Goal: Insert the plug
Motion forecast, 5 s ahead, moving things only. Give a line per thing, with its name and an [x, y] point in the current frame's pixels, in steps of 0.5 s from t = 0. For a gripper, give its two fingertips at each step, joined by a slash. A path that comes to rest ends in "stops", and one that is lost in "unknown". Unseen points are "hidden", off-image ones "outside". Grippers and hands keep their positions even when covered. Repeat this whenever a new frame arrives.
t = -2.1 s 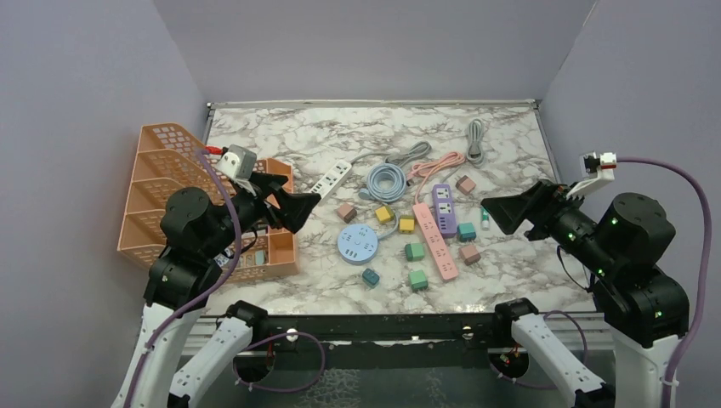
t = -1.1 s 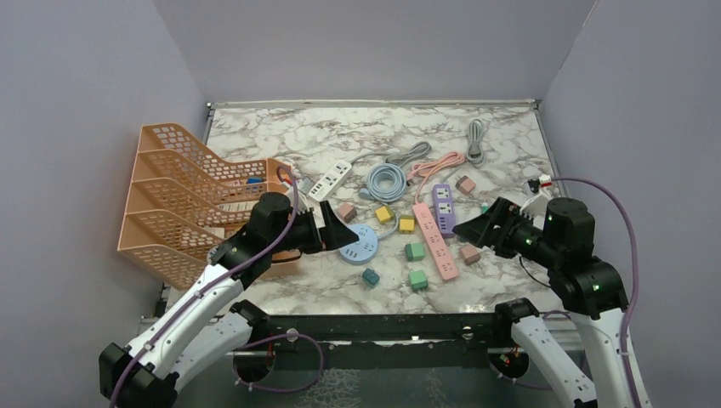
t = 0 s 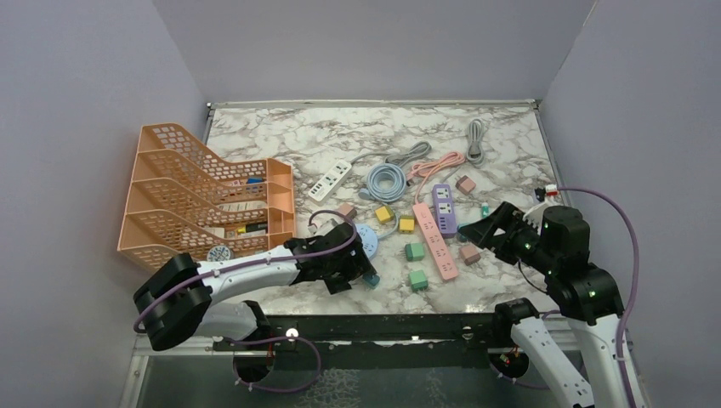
small teal plug: [372, 278] [368, 281] [375, 273] [418, 227] [426, 222] [434, 217] [437, 213] [431, 211] [442, 208] [448, 201] [449, 193]
robot's left gripper: [352, 285]/[375, 271] [361, 283]/[376, 273] [371, 270]/[379, 267] [412, 223]/[420, 223] [434, 212]/[439, 214] [435, 211]/[440, 213] [430, 211]/[437, 214] [353, 204]/[383, 211] [318, 229]/[349, 238] stops
robot's right gripper: [462, 228]/[481, 239] [461, 231]/[480, 242] [456, 235]/[474, 245] [438, 237]/[447, 238] [436, 220]/[436, 218] [437, 220]/[434, 218] [433, 219]/[431, 218] [426, 218]/[430, 218] [446, 209]/[454, 209] [445, 208]/[453, 208] [450, 196]/[459, 196]

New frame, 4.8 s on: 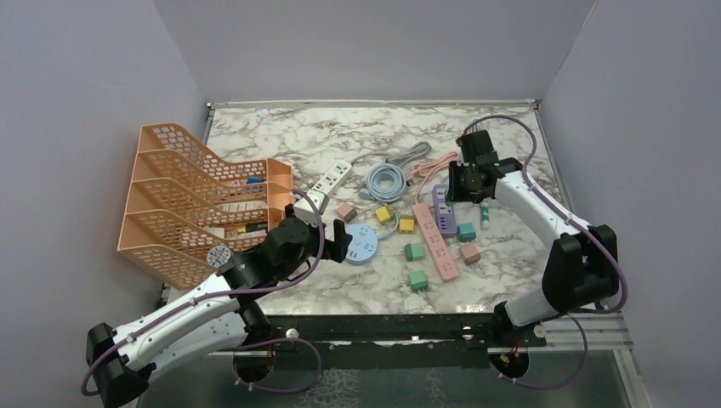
robot's left gripper: [320, 224]/[351, 235] [322, 225]/[352, 237] [322, 225]/[352, 237] [321, 224]/[352, 236] [321, 224]/[351, 236] [319, 223]/[350, 234] [318, 224]/[350, 235] [328, 231]/[357, 243] [328, 229]/[357, 241] [329, 230]/[358, 242] [338, 231]/[366, 241]
robot's right gripper: [450, 199]/[459, 199] [447, 190]/[455, 189] [449, 193]/[458, 192] [447, 192]/[456, 191] [445, 191]/[453, 190] [444, 190]/[453, 190] [454, 183]/[478, 187] [462, 232]/[482, 239] [459, 234]/[479, 238] [463, 229]/[479, 233] [461, 214]/[474, 219]

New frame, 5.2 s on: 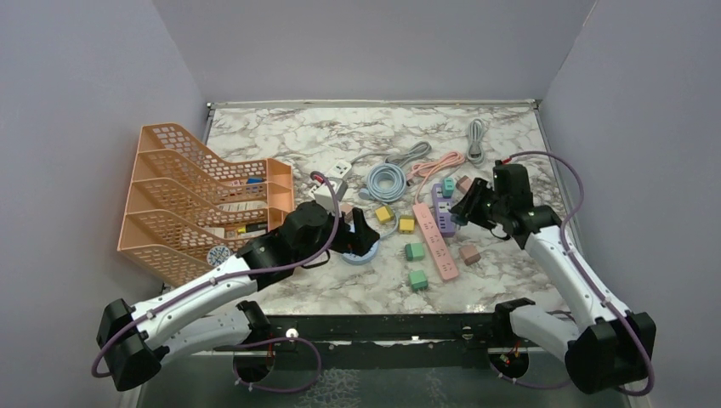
teal cube plug: [458, 218] [447, 224] hidden [443, 216] [440, 214] [434, 211] [433, 217] [431, 215] [427, 205] [435, 215] [433, 220]
robot's left gripper: [352, 227]/[379, 234] [399, 227]/[421, 232] [438, 218]/[460, 224] [442, 217]/[450, 218] [433, 217]/[440, 219] [429, 213]/[432, 216] [432, 218]/[433, 223] [430, 215]/[431, 220] [372, 211]/[393, 217] [340, 235]/[364, 238] [335, 237]/[359, 240]
robot's right gripper: [454, 211]/[466, 216] [440, 218]/[446, 229] [443, 211]/[446, 225] [440, 208]/[445, 224] [436, 198]/[452, 211] [436, 209]/[447, 202] [436, 216]/[437, 208] [432, 216]/[431, 212] [428, 202]/[432, 200] [432, 215]/[439, 214] [429, 219]/[436, 217]

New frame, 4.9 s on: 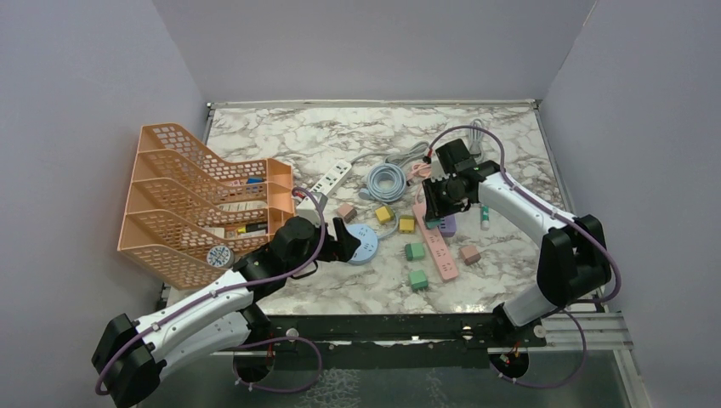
robot's left gripper: [335, 237]/[359, 240] [335, 235]/[359, 239] [335, 235]/[360, 239] [334, 234]/[358, 237] [333, 235]/[358, 238] [332, 236]/[357, 239] [332, 236]/[357, 239] [335, 231]/[360, 235] [337, 229]/[363, 234] [347, 232]/[371, 238] [352, 231]/[376, 238]
robot's right gripper: [429, 219]/[436, 216] [428, 221]/[436, 219] [427, 222]/[434, 219] [425, 222]/[433, 220] [424, 222]/[435, 219] [426, 223]/[433, 221] [426, 226]/[433, 224] [426, 221]/[434, 220] [418, 208]/[437, 209] [458, 237]/[482, 249] [466, 251]/[488, 266]

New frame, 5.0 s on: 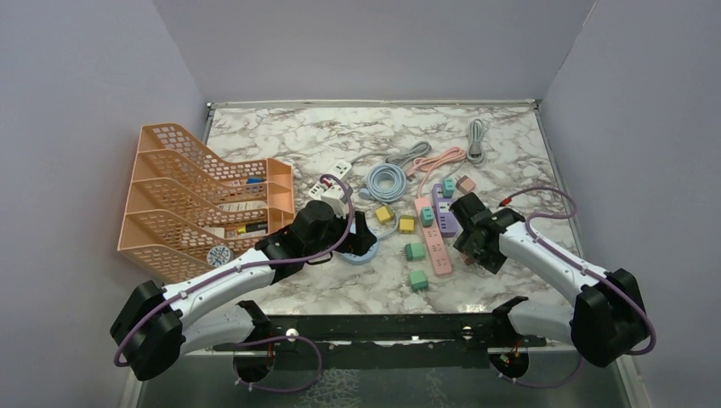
pink cube plug: [470, 254] [467, 256] [461, 253] [451, 242] [444, 236] [441, 231] [434, 227] [433, 231] stops
robot's left gripper: [352, 231]/[376, 238] [353, 231]/[377, 239] [355, 233]/[379, 239] [396, 246]/[418, 254] [428, 231]/[445, 236] [437, 228]/[443, 231] [429, 220]/[432, 225] [430, 227]/[432, 234] [427, 235]/[427, 242] [424, 234]/[425, 243] [377, 212]/[395, 228]
robot's right gripper: [466, 251]/[488, 266] [459, 245]/[481, 258] [461, 248]/[473, 256] [449, 228]/[458, 240] [443, 225]/[450, 238] [438, 213]/[454, 232] [444, 219]/[464, 209] [433, 242]/[442, 221] [429, 247]/[430, 236] [425, 243]/[425, 237] [427, 237]/[431, 234]

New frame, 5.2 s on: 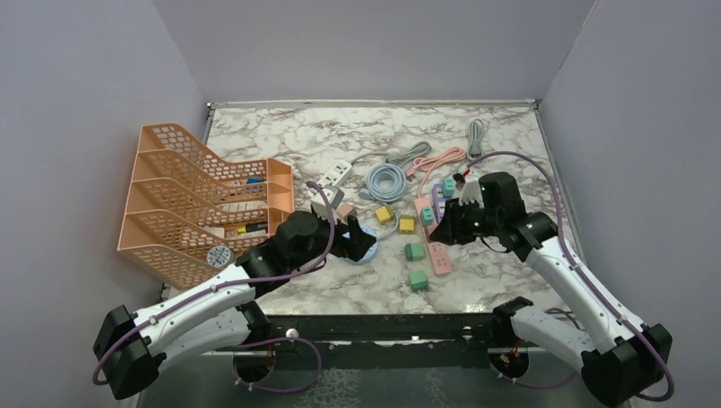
robot's left gripper: [352, 227]/[376, 237] [339, 238]/[365, 248] [334, 241]/[360, 249] [334, 241]/[361, 249] [335, 241]/[361, 249] [335, 241]/[361, 249] [335, 241]/[361, 249] [335, 241]/[361, 249] [335, 241]/[361, 249] [344, 238]/[369, 249] [398, 245]/[410, 266]
robot's right gripper: [432, 236]/[439, 234] [443, 231]/[451, 231] [441, 230]/[449, 229] [435, 229]/[443, 228] [433, 232]/[441, 231] [432, 232]/[439, 231] [432, 232]/[440, 231] [430, 233]/[438, 232] [429, 235]/[437, 234] [428, 212]/[451, 214] [438, 247]/[452, 254]

